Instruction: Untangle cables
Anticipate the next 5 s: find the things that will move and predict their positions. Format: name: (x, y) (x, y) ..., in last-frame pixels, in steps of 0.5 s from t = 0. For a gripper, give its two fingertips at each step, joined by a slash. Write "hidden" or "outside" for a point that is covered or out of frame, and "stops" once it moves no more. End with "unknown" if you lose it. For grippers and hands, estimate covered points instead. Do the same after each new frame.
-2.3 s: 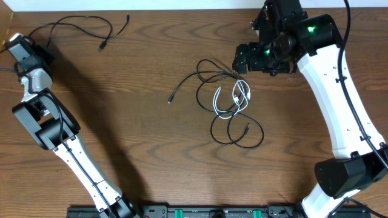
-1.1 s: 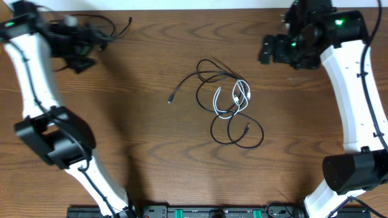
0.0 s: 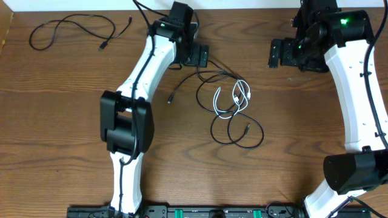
long black cable: (221, 102) (221, 101) (221, 100) (221, 97) (220, 94) (220, 94) (220, 94) (220, 94) (213, 78) (209, 58) (214, 61)
white cable: (233, 99) (234, 99) (234, 100) (231, 97) (229, 96) (229, 96) (229, 96) (229, 96) (217, 82) (207, 75) (214, 98)
robot's left gripper: (180, 59)/(206, 62) (191, 61)/(208, 63) (203, 62)/(204, 62) (210, 40)/(211, 40) (215, 9)/(219, 10) (183, 31)/(208, 32) (187, 51)/(206, 57) (200, 51)/(201, 51) (211, 24)/(212, 24) outside outside
robot's right gripper: (271, 62)/(304, 66) (270, 60)/(304, 64) (270, 59)/(304, 63) (269, 64)/(302, 67) (250, 78)/(280, 80) (249, 78)/(278, 80) (249, 77)/(278, 78) (249, 75)/(278, 77) (248, 73)/(277, 75) (232, 72)/(258, 72) (226, 69)/(252, 69)

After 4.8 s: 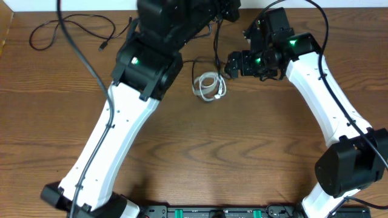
long black cable: (212, 53) (216, 71) (204, 66) (192, 61) (187, 62) (191, 56) (188, 65) (190, 66) (190, 66) (191, 68) (190, 71)
white cable: (210, 85) (221, 118) (206, 101) (190, 83) (181, 78) (192, 76) (195, 89) (195, 92) (199, 100) (202, 107) (206, 106)
robot's right gripper: (226, 69)/(252, 69) (226, 72)/(252, 72) (221, 81)/(245, 79) (200, 85)/(221, 81) (186, 80)/(204, 83) (224, 78)/(224, 78) (233, 68)/(233, 68) (204, 73)/(209, 72) (194, 83)/(204, 80) (194, 81)/(212, 72) (215, 75)/(235, 63)

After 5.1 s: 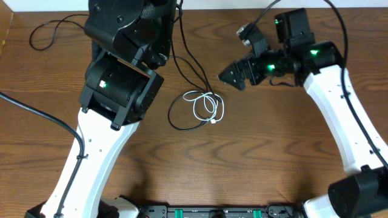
long black cable: (189, 71) (191, 71) (191, 67) (186, 65) (182, 70) (182, 79) (221, 64) (260, 61) (251, 65) (256, 64) (253, 54)
white cable: (206, 106) (207, 107) (205, 103) (199, 94) (192, 96) (188, 107) (227, 93) (254, 91) (240, 93) (250, 93) (244, 90)
robot's left gripper: outside outside outside outside outside outside outside (113, 31)/(156, 20) (172, 67)/(209, 71) (198, 83)/(227, 87) (214, 88)/(240, 92)
robot's right gripper: (220, 77)/(239, 64) (198, 92)/(210, 67) (187, 74)/(203, 54) (186, 62)/(196, 52) (169, 63)/(176, 52) (181, 51)/(181, 51) (227, 29)/(227, 29) (249, 6)/(249, 6) outside outside outside

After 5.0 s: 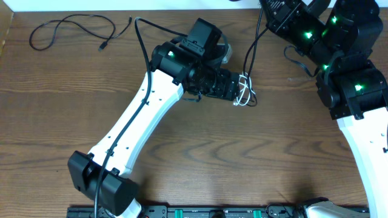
long black cable: (253, 54) (252, 58) (249, 60) (251, 61) (259, 62) (265, 62) (266, 58) (267, 55) stops
white cable: (244, 90) (249, 84) (251, 80) (258, 83) (261, 87) (261, 89) (256, 88) (252, 87) stops
robot's left gripper: (214, 88)/(240, 92) (217, 70)/(236, 74) (226, 66)/(245, 69) (237, 63)/(255, 66) (244, 73)/(261, 77) (250, 78)/(266, 80) (240, 69)/(256, 71) (237, 66)/(252, 67) (242, 78)/(255, 77) (236, 84)/(246, 84) (236, 87)/(248, 88)

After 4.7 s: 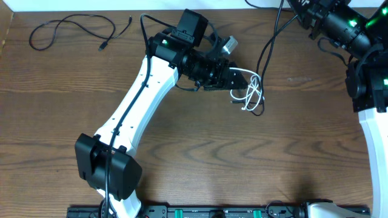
long black cable: (267, 53) (269, 52) (268, 47) (270, 44) (279, 43) (289, 45) (312, 54) (335, 66) (320, 70) (315, 70) (312, 72)
white cable: (249, 90) (250, 87) (241, 87) (226, 85) (188, 78) (158, 76) (138, 80) (161, 83) (214, 89) (212, 97) (217, 108)
robot's left gripper: (235, 86)/(248, 86) (238, 88)/(248, 89) (244, 89)/(245, 89) (206, 85)/(207, 85) (157, 79)/(158, 79) (131, 77)/(132, 76) (112, 80)/(113, 79) (174, 74)/(175, 74) (201, 81)/(203, 80) (189, 87)/(217, 90) (172, 98)/(200, 106)
robot's right gripper: outside outside outside outside outside outside outside (377, 2)/(377, 2) (372, 2)/(372, 2) (357, 2)/(357, 2) (354, 2)/(354, 2)

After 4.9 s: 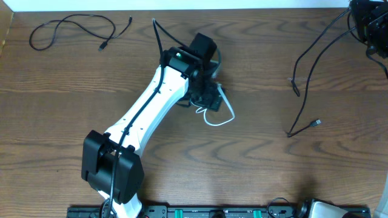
long black cable: (312, 71) (310, 72) (308, 73) (308, 73) (307, 73) (304, 76) (299, 81) (294, 91) (291, 107) (282, 109) (278, 108)
white cable: (217, 108) hidden hidden hidden hidden (218, 98) (226, 112) (226, 111) (226, 111) (225, 110) (224, 106)
robot's left gripper: (189, 98)/(215, 106) (146, 76)/(174, 86) (160, 45)/(177, 64) (162, 11)/(181, 23) (168, 14)/(183, 33) (205, 70)/(230, 87) (216, 76)/(241, 87) (204, 74)/(230, 81) (199, 73)/(226, 81) (199, 74)/(226, 80) (210, 72)/(236, 66)
robot's right gripper: (354, 2)/(354, 2) (345, 1)/(345, 1) (346, 1)/(346, 1) (348, 1)/(348, 1) (348, 2)/(348, 2) (337, 4)/(337, 4) (302, 21)/(302, 21) (312, 50)/(312, 50) (304, 52)/(327, 68) (307, 57)/(337, 76) (239, 78)/(264, 67)

